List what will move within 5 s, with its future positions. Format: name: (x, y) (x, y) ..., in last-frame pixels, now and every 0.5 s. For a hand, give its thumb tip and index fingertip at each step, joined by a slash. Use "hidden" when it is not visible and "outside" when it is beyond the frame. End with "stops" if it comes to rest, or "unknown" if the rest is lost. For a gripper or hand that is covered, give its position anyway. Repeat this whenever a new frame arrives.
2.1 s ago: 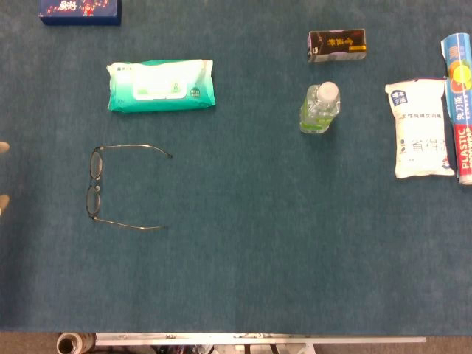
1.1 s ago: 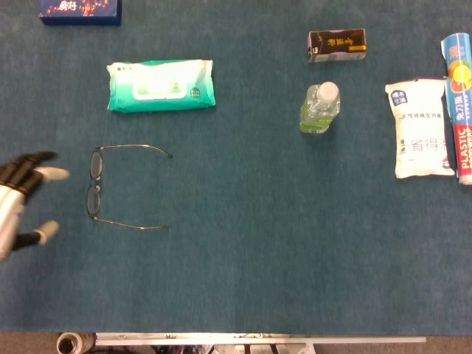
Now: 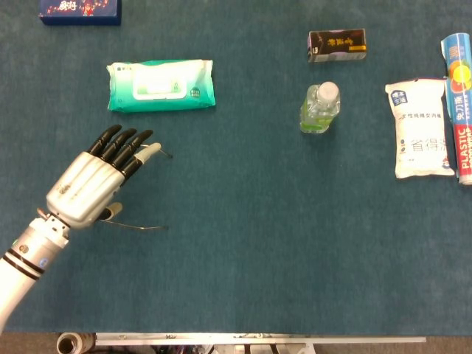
thin-framed eyeglasses: (119, 187) (119, 187) (119, 187) (116, 186) (106, 185) (93, 183) (83, 183) stops
five-fingered robot hand: (120, 206)/(159, 146) (112, 200)/(153, 144) (101, 197)/(141, 140) (91, 195)/(128, 137) (80, 192)/(115, 133) (71, 190)/(103, 128) (59, 178)/(86, 112) (56, 185)/(77, 112) (53, 205)/(74, 132) (43, 210)/(62, 139) (48, 218)/(64, 147)

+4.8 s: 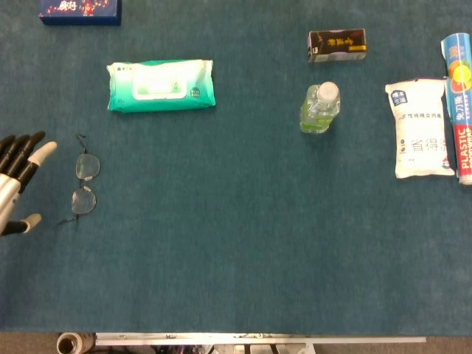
thin-framed eyeglasses: (83, 183) (84, 183) (87, 185) (83, 195) (80, 202) (80, 204) (80, 204) (80, 204) (81, 205) (84, 208) (87, 212)
five-fingered robot hand: (39, 216)/(55, 145) (60, 221)/(77, 151) (85, 222)/(103, 153) (109, 221)/(129, 154) (114, 216)/(134, 149) (96, 205)/(113, 136) (52, 176)/(56, 102) (19, 159)/(14, 80) (41, 160)/(48, 87) (60, 177)/(77, 108) (84, 195)/(105, 131)

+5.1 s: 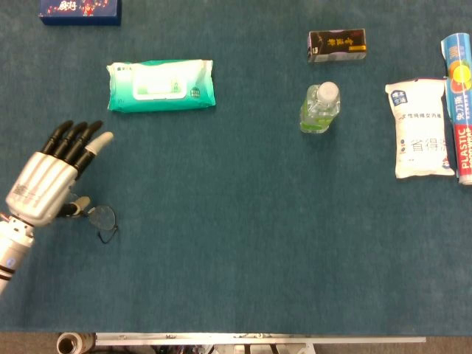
thin-framed eyeglasses: (87, 213) (95, 214) (100, 213) stops
five-fingered robot hand: (88, 199)/(111, 135) (102, 203)/(128, 141) (109, 204)/(138, 142) (107, 200)/(135, 137) (96, 194)/(123, 131) (91, 200)/(119, 139) (94, 210)/(123, 151) (98, 215)/(130, 158) (86, 202)/(114, 142) (69, 221)/(96, 157) (86, 248)/(116, 182)

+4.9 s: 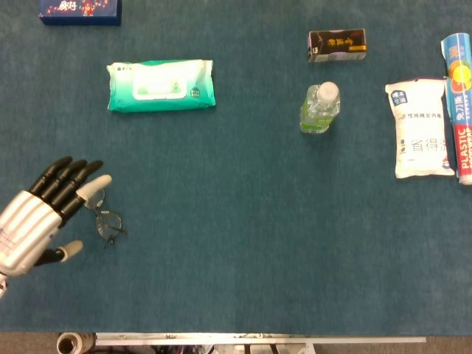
five-fingered robot hand: (81, 244)/(110, 178) (108, 262)/(139, 194) (123, 254)/(153, 186) (131, 245)/(160, 178) (131, 235)/(161, 170) (138, 227)/(169, 164) (143, 221)/(176, 159) (140, 225)/(175, 163) (120, 228)/(155, 165) (101, 229)/(130, 160) (95, 226)/(122, 156)

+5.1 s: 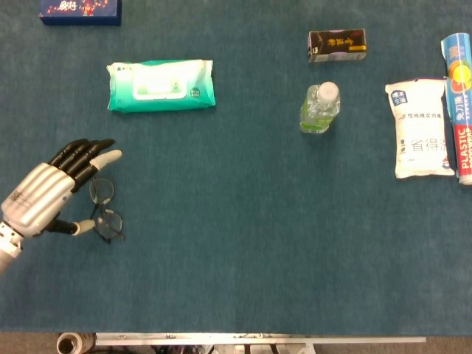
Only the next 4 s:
five-fingered robot hand: (94, 223)/(120, 153) (101, 221)/(125, 152) (101, 219)/(126, 151) (102, 216)/(126, 149) (104, 215)/(128, 148) (107, 215)/(129, 148) (106, 215)/(126, 148) (104, 215)/(124, 149) (89, 210)/(111, 140)

